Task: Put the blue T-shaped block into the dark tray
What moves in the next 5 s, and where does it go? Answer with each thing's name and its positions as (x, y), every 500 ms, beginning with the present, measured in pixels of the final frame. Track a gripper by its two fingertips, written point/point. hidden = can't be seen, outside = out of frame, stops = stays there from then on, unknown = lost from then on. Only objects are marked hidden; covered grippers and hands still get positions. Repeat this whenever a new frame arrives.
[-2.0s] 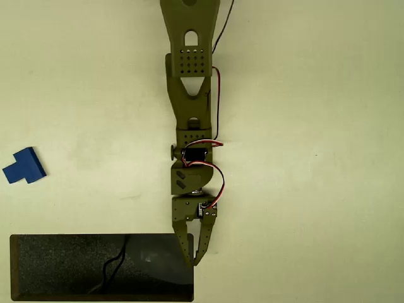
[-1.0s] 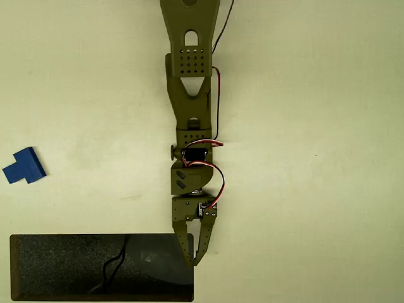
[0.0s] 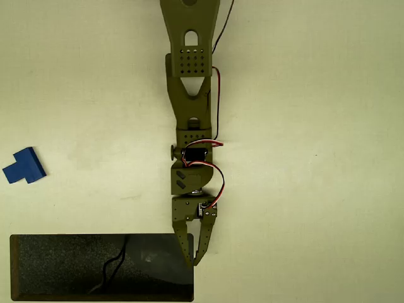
blue T-shaped block: (26, 167) (26, 167) (26, 167) (26, 167) (26, 167) (26, 175) (26, 202) stops
olive green gripper: (191, 265)/(196, 265) (168, 267)/(175, 267) (141, 213)/(148, 213) (57, 149)/(63, 151) (3, 133)/(6, 136) (21, 157)/(27, 159) (38, 199)/(43, 201) (0, 197)/(0, 201) (1, 166)/(1, 170) (5, 187)/(6, 191) (9, 209)/(12, 213)

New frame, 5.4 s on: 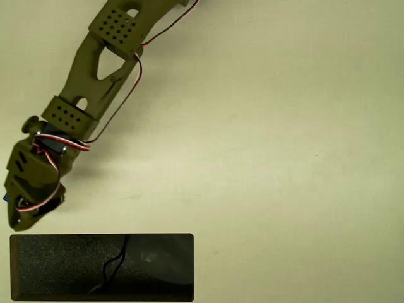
blue T-shaped block: (26, 202) (26, 202) (26, 202) (26, 202) (26, 202) (26, 202) (26, 202) (26, 202) (26, 202) (26, 202) (30, 209)
olive green gripper: (12, 226)/(16, 230) (2, 183)/(3, 187) (0, 183)/(0, 187) (12, 197)/(13, 201) (49, 213)/(51, 217) (0, 182)/(0, 185) (0, 169)/(0, 173) (0, 192)/(0, 196) (0, 182)/(0, 186) (0, 182)/(0, 186) (9, 187)/(13, 191)

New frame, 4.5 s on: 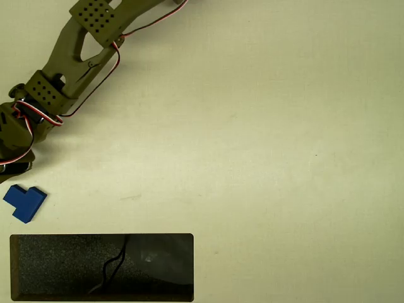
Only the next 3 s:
blue T-shaped block: (26, 202) (30, 209) hidden hidden hidden hidden hidden
olive green gripper: (0, 182)/(0, 186) (9, 187)/(13, 191) (59, 217)/(63, 220) (108, 247)/(113, 249) (151, 271)/(156, 271) (168, 267)/(173, 267) (178, 264)/(184, 264)

